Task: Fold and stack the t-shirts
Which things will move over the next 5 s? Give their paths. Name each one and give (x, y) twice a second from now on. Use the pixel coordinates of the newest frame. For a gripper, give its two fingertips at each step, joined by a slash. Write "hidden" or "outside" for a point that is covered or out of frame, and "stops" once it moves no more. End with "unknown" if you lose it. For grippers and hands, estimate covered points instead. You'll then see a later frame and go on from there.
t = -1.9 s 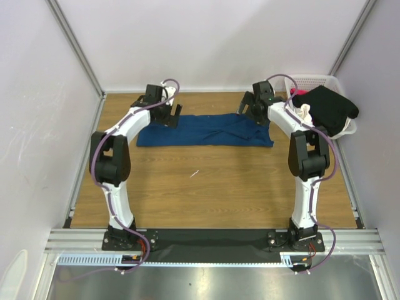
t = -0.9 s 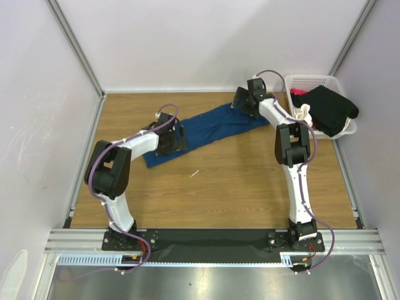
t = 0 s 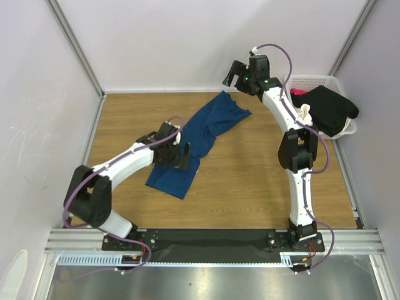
dark blue t-shirt: (197, 144) (199, 145) (206, 148) (208, 152) stops
robot's left gripper: (166, 165)/(186, 167) (169, 176)/(188, 179) (197, 188)/(216, 193) (202, 196)/(221, 202) (176, 164)/(195, 162) (171, 194)/(186, 191) (175, 208)/(188, 204) (177, 205)/(190, 202) (179, 208)/(190, 206) (184, 210)/(190, 208) (185, 210)/(185, 210)
robot's right gripper: (223, 84)/(239, 90) (213, 112)/(229, 117) (211, 108)/(226, 111) (204, 101)/(219, 104) (225, 57)/(243, 62) (235, 178)/(248, 184) (224, 203)/(235, 207) (223, 208)/(231, 212) (222, 209)/(227, 211) (225, 211)/(226, 211) (226, 211)/(226, 211)

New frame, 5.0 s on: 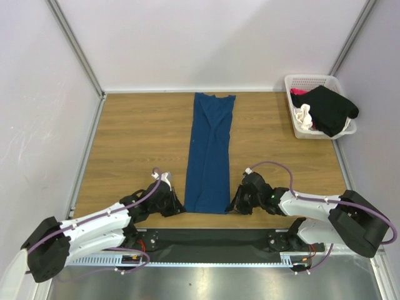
dark blue t-shirt: (210, 154) (210, 154) (210, 151) (211, 140) (212, 135) (212, 131) stops
robot's left gripper: (185, 210)/(185, 210) (180, 209)/(180, 209) (183, 202)/(183, 202) (186, 169)/(186, 169) (195, 137)/(195, 137) (194, 138)/(194, 138) (195, 136)/(195, 136) (196, 129)/(196, 129) (196, 126)/(196, 126) (184, 114)/(199, 108) (180, 136)/(197, 132)
robot's right gripper: (226, 211)/(226, 211) (229, 211)/(229, 211) (227, 205)/(227, 205) (230, 172)/(230, 172) (228, 141)/(228, 141) (226, 139)/(226, 139) (227, 137)/(227, 137) (227, 133)/(227, 133) (225, 132)/(225, 132) (221, 112)/(228, 116) (227, 136)/(237, 141)

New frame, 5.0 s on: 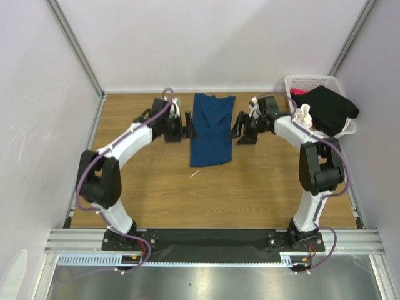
dark blue t-shirt: (212, 130) (212, 130) (213, 131) (213, 132) (213, 132) (213, 132) (213, 132) (212, 134) (209, 139) (208, 128) (207, 128)
robot's left gripper: (181, 141)/(198, 137) (194, 154)/(207, 151) (189, 164)/(203, 161) (185, 164)/(199, 162) (188, 167)/(199, 165) (191, 168)/(198, 167) (195, 167)/(195, 167) (192, 170)/(192, 170) (186, 172)/(186, 172) (187, 134)/(187, 134) (194, 119)/(194, 119)
robot's right gripper: (227, 138)/(236, 143) (221, 152)/(226, 154) (226, 164)/(232, 166) (227, 152)/(237, 156) (229, 167)/(237, 170) (231, 168)/(232, 169) (231, 169)/(231, 169) (233, 170)/(233, 170) (230, 173)/(230, 173) (231, 137)/(231, 137) (230, 124)/(230, 124)

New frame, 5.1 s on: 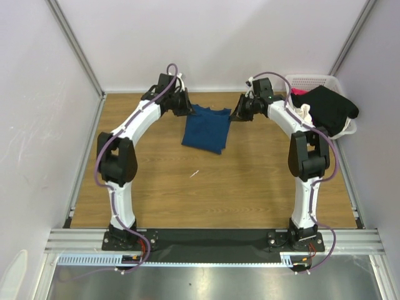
dark blue t-shirt: (206, 129) (207, 125) (206, 120) (206, 111) (208, 111) (208, 111) (208, 112) (208, 123) (206, 129) stops
robot's left gripper: (195, 113)/(195, 113) (195, 106)/(195, 106) (195, 103)/(195, 103) (197, 89)/(197, 89) (192, 92)/(204, 84) (190, 95)/(190, 95) (200, 116)/(200, 116) (209, 131)/(209, 131) (204, 134)/(204, 134) (188, 132)/(188, 132) (187, 144)/(187, 144)
robot's right gripper: (230, 120)/(230, 120) (231, 113)/(231, 113) (229, 110)/(229, 110) (229, 104)/(229, 104) (230, 100)/(238, 105) (228, 96)/(228, 96) (228, 113)/(228, 113) (229, 113)/(229, 113) (233, 109)/(233, 109) (216, 114)/(216, 114) (221, 120)/(221, 120)

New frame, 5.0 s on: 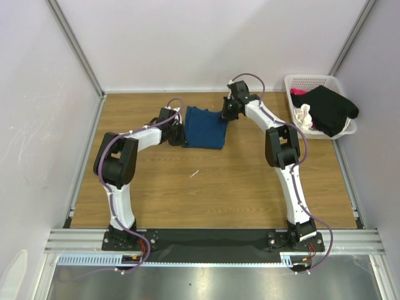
dark blue t-shirt: (206, 128) (205, 130) (205, 130) (205, 130) (205, 130) (204, 128) (202, 123) (206, 114) (202, 112) (199, 108) (197, 104)
robot's left gripper: (187, 144)/(187, 144) (184, 128)/(188, 128) (182, 107)/(194, 105) (186, 111)/(196, 108) (190, 118)/(196, 116) (194, 114)/(194, 114) (194, 103)/(194, 103) (192, 98)/(192, 98) (193, 95)/(193, 95) (188, 90)/(188, 90) (175, 92)/(186, 83)
robot's right gripper: (221, 120)/(221, 120) (216, 105)/(220, 106) (228, 107)/(238, 110) (223, 115)/(231, 118) (223, 112)/(228, 115) (224, 115)/(224, 115) (222, 105)/(222, 105) (222, 92)/(223, 92) (224, 96)/(233, 101) (218, 103)/(226, 107) (215, 103)/(223, 107)

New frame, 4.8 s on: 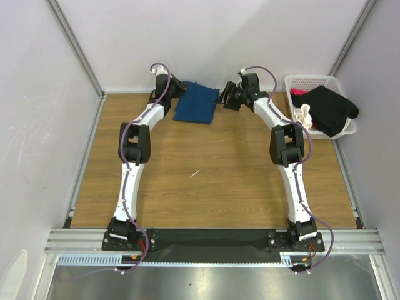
dark blue t-shirt: (197, 103) (196, 105) (196, 105) (183, 115) (166, 130) (140, 147) (117, 151) (110, 150) stops
robot's left gripper: (187, 85)/(187, 85) (169, 95)/(181, 87) (179, 104)/(189, 100) (179, 109)/(179, 109) (147, 137)/(147, 137) (121, 150)/(121, 150) (98, 149)/(98, 149) (90, 146)/(93, 146) (82, 132)/(101, 130) (105, 133)/(123, 127) (122, 136)/(130, 133)
robot's right gripper: (216, 103)/(224, 107) (216, 104)/(224, 108) (216, 107)/(224, 111) (218, 108)/(227, 112) (226, 119)/(235, 123) (228, 125)/(237, 129) (229, 125)/(238, 129) (228, 127)/(237, 130) (226, 127)/(235, 130) (232, 114)/(244, 119) (239, 122)/(251, 127)

